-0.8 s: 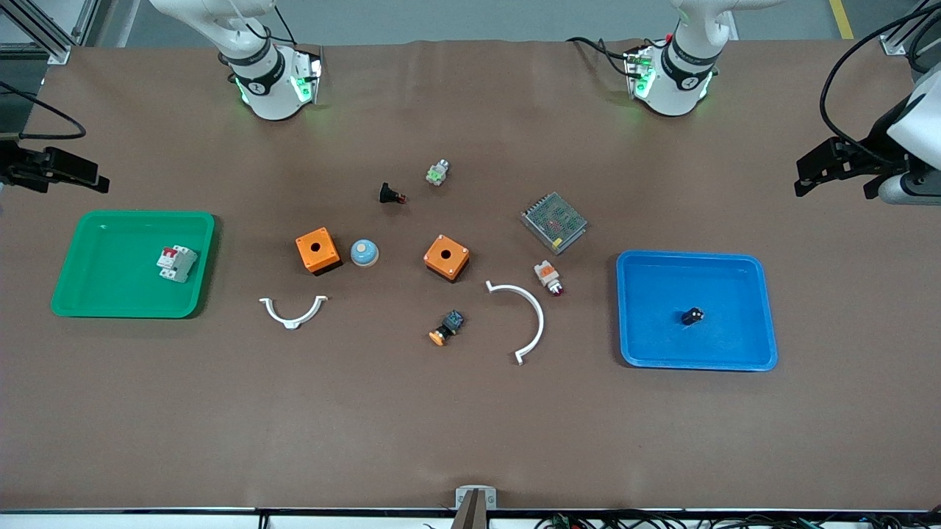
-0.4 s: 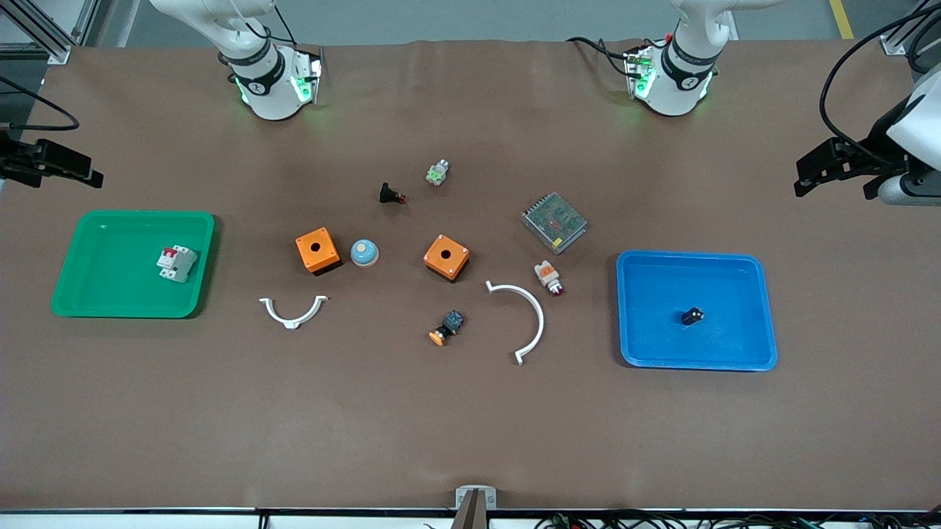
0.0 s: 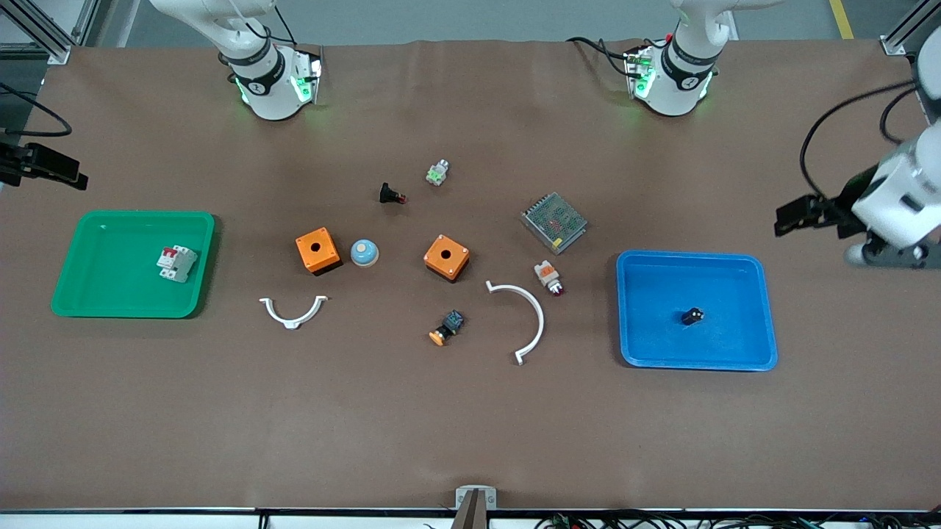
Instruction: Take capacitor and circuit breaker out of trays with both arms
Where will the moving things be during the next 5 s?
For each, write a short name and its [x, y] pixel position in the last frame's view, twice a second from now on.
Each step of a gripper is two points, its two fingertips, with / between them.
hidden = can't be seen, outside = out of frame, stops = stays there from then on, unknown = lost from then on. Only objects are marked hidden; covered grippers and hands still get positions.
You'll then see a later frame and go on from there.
white and red circuit breaker: [176, 263] [176, 263] [176, 263] [176, 263] [176, 264] [175, 266] [165, 269] [219, 272] [294, 288] [333, 302] [340, 303]
small black capacitor: [692, 316] [692, 316] [692, 316] [692, 316] [692, 316] [689, 317] hidden hidden hidden hidden [510, 314]
robot's left gripper: [779, 229]/[837, 231] [733, 300]/[779, 300] [694, 316]/[728, 317] [682, 319]/[712, 320] [681, 320]/[701, 321] [684, 323]/[698, 323] [640, 313]/[656, 312] [541, 301]/[556, 298] [499, 313]/[513, 310] [499, 323]/[522, 319] [587, 347]/[633, 335]
robot's right gripper: [23, 180]/[84, 184] [7, 195]/[64, 203] [45, 236]/[91, 246] [123, 243]/[162, 251] [150, 246]/[185, 253] [168, 252]/[185, 254] [153, 256]/[170, 257] [207, 255]/[223, 260] [298, 267]/[314, 273] [335, 285]/[350, 291] [328, 287]/[354, 297]

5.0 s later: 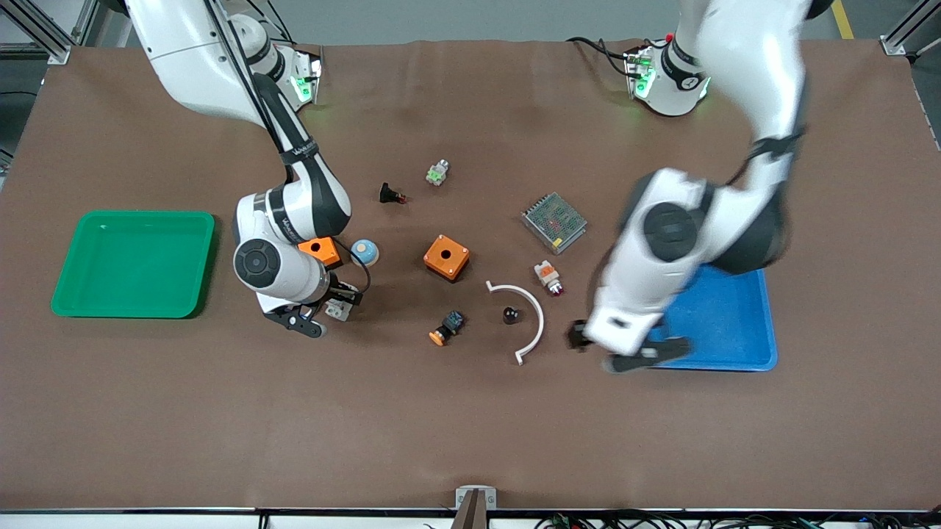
robot's left gripper: [587, 347]/[633, 335] [740, 287]/[801, 280] [817, 226]/[881, 225] [789, 191]/[852, 193] [775, 182]/[839, 185] [774, 181]/[837, 185] [775, 180]/[838, 184] [789, 179]/[852, 180] [800, 180]/[863, 180] stops
robot's right gripper: [328, 287]/[354, 297] [251, 267]/[289, 280] [135, 221]/[183, 228] [62, 192]/[123, 195] [25, 190]/[91, 193] [19, 189]/[87, 192] [22, 187]/[88, 191] outside/[58, 219] outside/[63, 220] [9, 202]/[75, 206] [1, 189]/[68, 193]

